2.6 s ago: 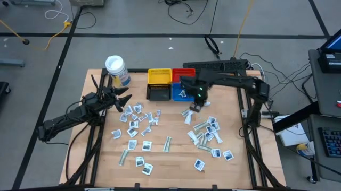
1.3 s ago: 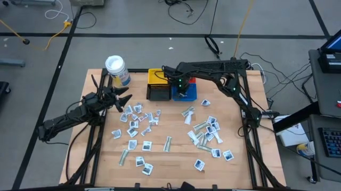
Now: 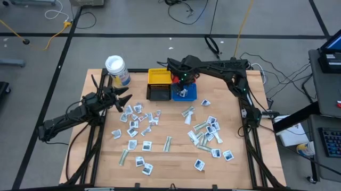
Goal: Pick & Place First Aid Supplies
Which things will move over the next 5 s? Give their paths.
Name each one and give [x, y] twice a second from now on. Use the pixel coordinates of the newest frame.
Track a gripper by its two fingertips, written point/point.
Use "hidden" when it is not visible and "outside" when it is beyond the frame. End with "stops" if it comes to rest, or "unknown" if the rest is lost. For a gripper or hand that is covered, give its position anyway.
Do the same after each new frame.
robot's right gripper: [182, 89]/[188, 85] [183, 96]/[189, 93] [197, 117]/[204, 114] [219, 136]/[227, 133] [228, 146]/[236, 143] [225, 155]/[232, 151] [227, 157]/[233, 154] [230, 157]/[231, 157] [233, 149]/[233, 148] [229, 137]/[229, 137] [217, 122]/[217, 122]

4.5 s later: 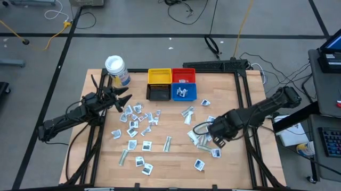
robot's right gripper: [229, 137]/[229, 137] [217, 122]/[217, 122] [208, 103]/[208, 103] [200, 91]/[200, 91] [190, 90]/[190, 90] [187, 92]/[189, 91] [186, 91]/[191, 87] [196, 92]/[200, 88] [208, 96]/[212, 92] [207, 104]/[209, 100] [205, 105]/[208, 101]

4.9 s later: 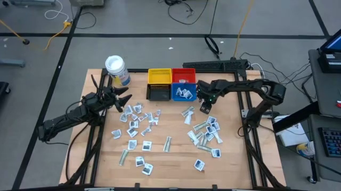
robot's right gripper: [205, 105]/[207, 101] [206, 103]/[206, 103] [209, 99]/[209, 99] [209, 95]/[209, 95] [203, 92]/[203, 92] [192, 87]/[192, 87] [187, 93]/[187, 93] [184, 94]/[186, 93] [182, 95]/[188, 90] [182, 93]/[188, 88] [188, 100]/[192, 94]

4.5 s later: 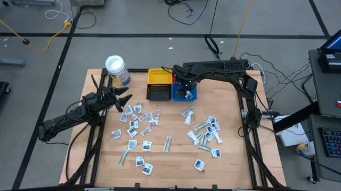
robot's right gripper: [182, 93]/[188, 88] [188, 100]/[192, 94] [206, 111]/[209, 104] [212, 117]/[215, 110] [210, 119]/[212, 112] [210, 116]/[210, 115] [212, 114]/[212, 114] [210, 107]/[210, 107] [197, 97]/[197, 97] [186, 90]/[186, 90] [182, 92]/[182, 92]

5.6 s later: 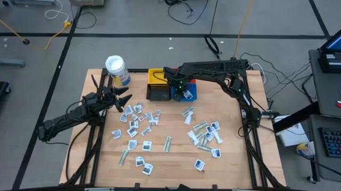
robot's right gripper: [180, 95]/[182, 90] [184, 96]/[186, 90] [196, 107]/[198, 101] [213, 119]/[214, 113] [215, 122]/[216, 116] [215, 125]/[216, 119] [215, 123]/[215, 122] [214, 122]/[214, 122] [218, 119]/[218, 119] [222, 114]/[222, 114] [217, 108]/[217, 108]

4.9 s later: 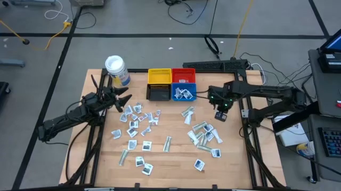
robot's right gripper: [220, 110]/[220, 110] [204, 99]/[204, 99] [190, 88]/[190, 88] [183, 86]/[183, 86] [181, 89]/[182, 87] [181, 89]/[186, 85] [187, 89]/[194, 87] [200, 107]/[207, 104] [208, 120]/[215, 118] [209, 125]/[216, 123] [208, 128]/[214, 126]

